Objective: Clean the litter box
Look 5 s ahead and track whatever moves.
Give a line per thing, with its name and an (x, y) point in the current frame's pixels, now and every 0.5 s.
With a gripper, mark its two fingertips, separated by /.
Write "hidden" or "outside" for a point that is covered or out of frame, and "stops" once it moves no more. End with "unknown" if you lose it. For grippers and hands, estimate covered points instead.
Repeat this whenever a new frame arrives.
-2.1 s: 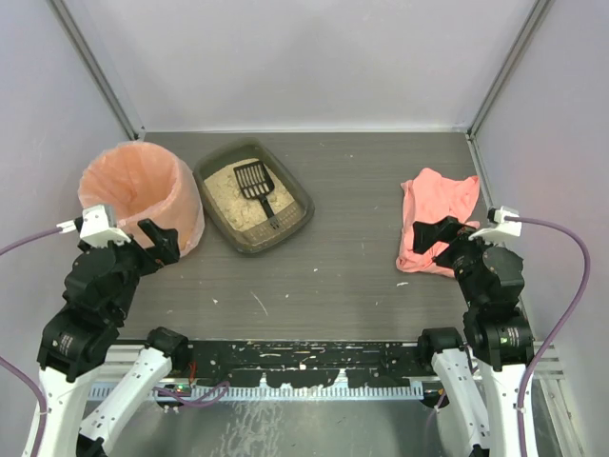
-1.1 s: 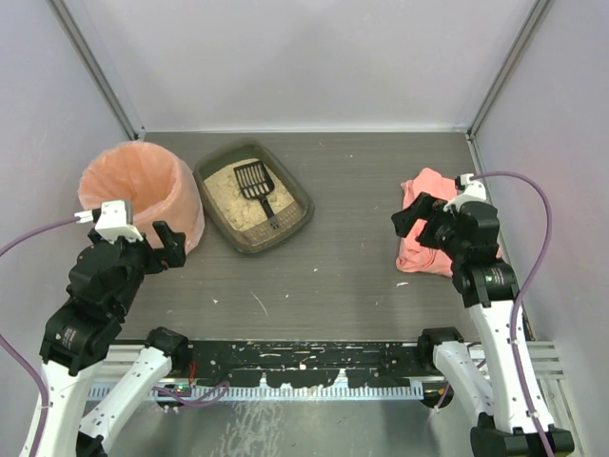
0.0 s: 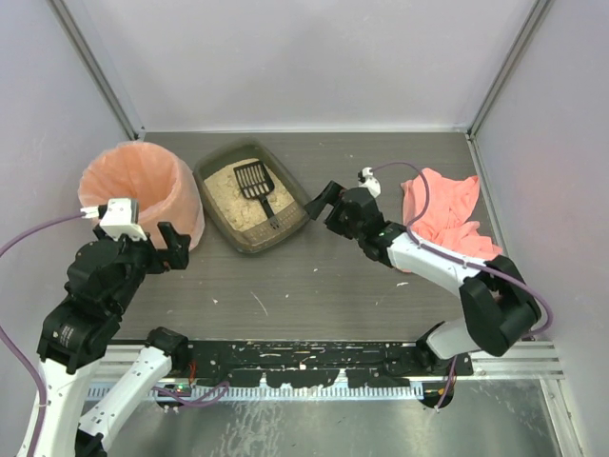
dark litter box with sand: (253, 196) (253, 196) (253, 196) (253, 196) (253, 196) (253, 196) (253, 196) (254, 196) (268, 199) (299, 204) (313, 209)
black slotted scoop: (257, 187) (257, 187) (257, 187) (257, 187) (257, 187) (257, 187) (257, 187) (258, 187) (274, 189) (305, 197) (320, 202)
robot's left gripper: (148, 235)/(188, 234) (154, 236)/(194, 237) (161, 238)/(200, 240) (160, 241)/(199, 244) (161, 242)/(199, 244) (161, 242)/(200, 244) (159, 242)/(198, 245) (159, 242)/(198, 245) (160, 242)/(199, 245) (178, 232)/(215, 237) (206, 217)/(239, 224)
robot's right gripper: (307, 207)/(332, 220) (291, 220)/(313, 236) (284, 216)/(304, 232) (288, 217)/(301, 229) (296, 215)/(320, 228) (305, 179)/(332, 181) (285, 188)/(308, 184) (287, 193)/(302, 192) (302, 199)/(312, 200) (333, 210)/(345, 212) (353, 219)/(369, 222)

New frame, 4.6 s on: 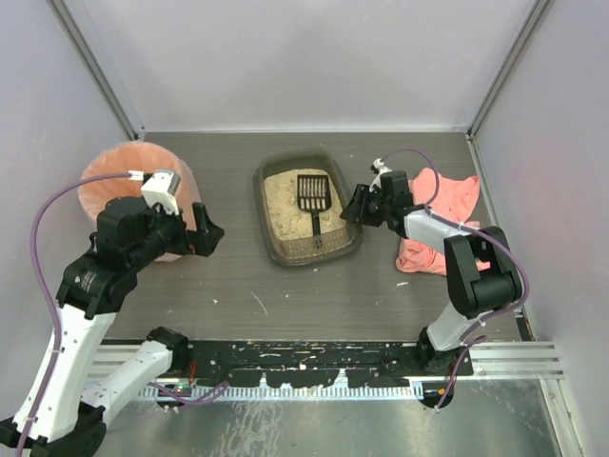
black slotted scoop: (314, 200) (323, 203) (323, 203) (323, 203) (323, 203) (323, 203) (322, 202) (315, 187) (317, 190) (324, 204) (326, 211)
robot's left gripper: (187, 224)/(223, 230) (206, 215)/(239, 222) (215, 207)/(248, 210) (210, 200)/(243, 196) (208, 209)/(241, 205) (210, 212)/(242, 210) (210, 212)/(242, 210) (207, 211)/(239, 209) (200, 211)/(233, 210) (241, 210)/(271, 214) (226, 205)/(260, 211)
robot's right gripper: (343, 215)/(356, 218) (353, 218)/(374, 223) (366, 198)/(392, 201) (333, 213)/(354, 209) (322, 219)/(339, 217) (317, 219)/(329, 217) (319, 221)/(329, 220) (313, 200)/(322, 198) (322, 205)/(331, 201) (329, 212)/(338, 208) (329, 229)/(342, 223)

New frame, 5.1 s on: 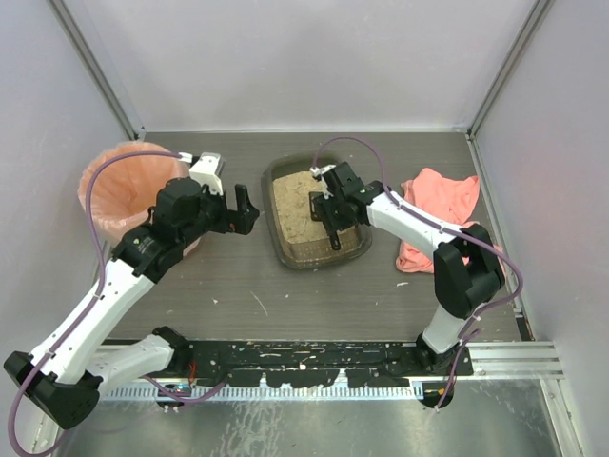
black slotted scoop: (325, 211) (326, 211) (324, 211) (324, 205) (326, 206) (327, 206) (327, 206) (328, 205) (331, 205) (331, 202) (333, 197)
robot's left gripper: (222, 205)/(257, 211) (222, 206)/(257, 212) (223, 206)/(257, 213) (252, 196)/(277, 204) (307, 196)/(320, 207) (323, 198)/(332, 208) (321, 203)/(329, 213) (322, 212)/(327, 217) (325, 216)/(326, 217) (326, 208)/(327, 208) (330, 203)/(331, 204)
robot's right gripper: (328, 231)/(344, 223) (329, 231)/(346, 225) (331, 233)/(339, 231) (334, 223)/(342, 219) (337, 226)/(345, 223) (337, 226)/(345, 223) (339, 226)/(347, 223) (339, 224)/(347, 221) (337, 223)/(353, 217) (355, 205)/(383, 207) (355, 193)/(374, 207)

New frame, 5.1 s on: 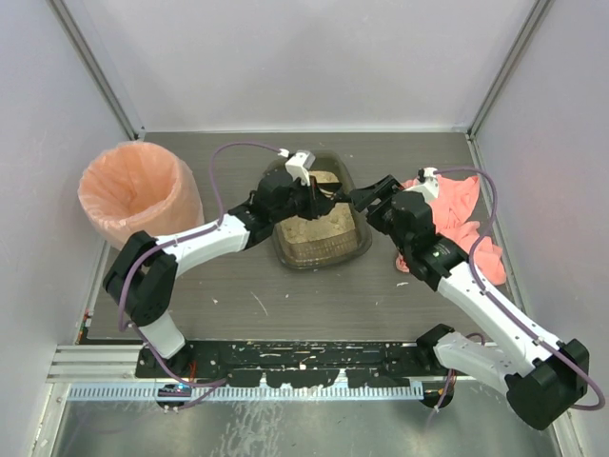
black slotted scoop: (334, 195) (334, 198) (334, 198) (334, 198) (334, 198) (336, 198) (338, 198) (340, 200) (344, 204) stops
robot's left gripper: (332, 203)/(333, 203) (330, 205)/(331, 205) (331, 206)/(332, 206) (331, 206)/(332, 206) (327, 206)/(335, 207) (306, 202)/(328, 205) (258, 208)/(287, 212) (185, 165)/(222, 165) (166, 170)/(198, 173) (166, 187)/(190, 187) (183, 189)/(186, 189)
robot's right gripper: (353, 192)/(370, 206) (355, 193)/(367, 206) (354, 192)/(362, 200) (352, 194)/(357, 199) (350, 195)/(354, 199) (354, 193)/(358, 195) (355, 181)/(360, 182) (352, 184)/(357, 184) (354, 190)/(359, 190) stops

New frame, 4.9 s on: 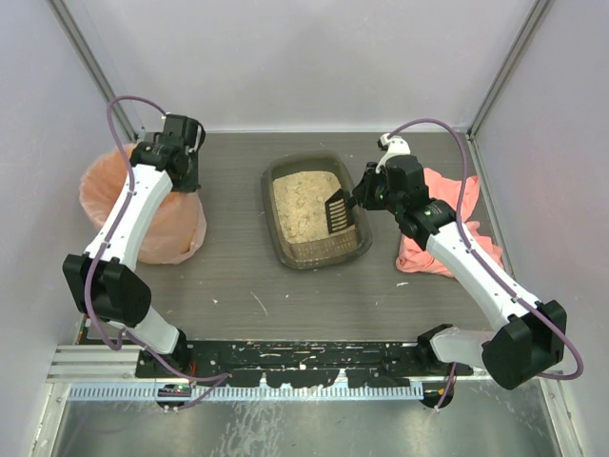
black slotted scoop: (344, 208) (345, 209) (347, 209) (349, 208) (345, 192) (339, 190) (338, 193) (339, 192) (338, 186) stops
bin with orange liner: (144, 203) (175, 202) (194, 198) (210, 193) stops
robot's left gripper: (182, 189)/(186, 189) (209, 189)/(212, 189) (248, 184)/(252, 185) (227, 170)/(259, 175) (180, 190)/(220, 194) (168, 192)/(210, 194) (160, 194)/(202, 194) (162, 194)/(204, 195) (165, 194)/(206, 195) (170, 195)/(210, 196) (173, 195)/(212, 197)
robot's right gripper: (355, 191)/(361, 191) (356, 193)/(361, 193) (357, 194)/(363, 194) (359, 191)/(364, 190) (350, 173)/(356, 172) (330, 167)/(335, 165) (327, 172)/(332, 169) (327, 174)/(332, 171) (328, 167)/(334, 166) (331, 164)/(336, 163) (339, 168)/(344, 169)

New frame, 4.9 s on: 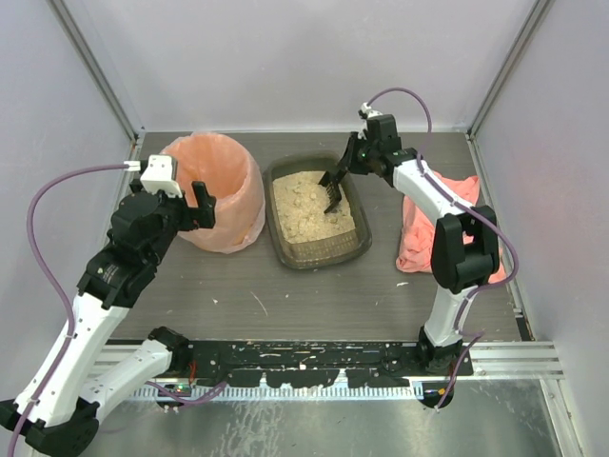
black slotted scoop: (335, 185) (329, 189) (324, 192) (320, 195) (319, 198) (321, 198) (324, 196) (328, 200) stops
robot's left gripper: (173, 195)/(212, 197) (174, 195)/(213, 197) (175, 196)/(213, 197) (176, 198)/(213, 199) (175, 198)/(213, 199) (174, 198)/(213, 199) (174, 198)/(214, 199) (172, 198)/(212, 199) (172, 198)/(212, 199) (170, 203)/(210, 203) (166, 211)/(207, 210)
robot's right gripper: (338, 168)/(343, 168) (337, 176)/(341, 177) (335, 181)/(339, 183) (332, 184)/(335, 186) (335, 187)/(338, 190) (344, 186)/(346, 189) (352, 187)/(354, 190) (362, 197)/(363, 200) stops

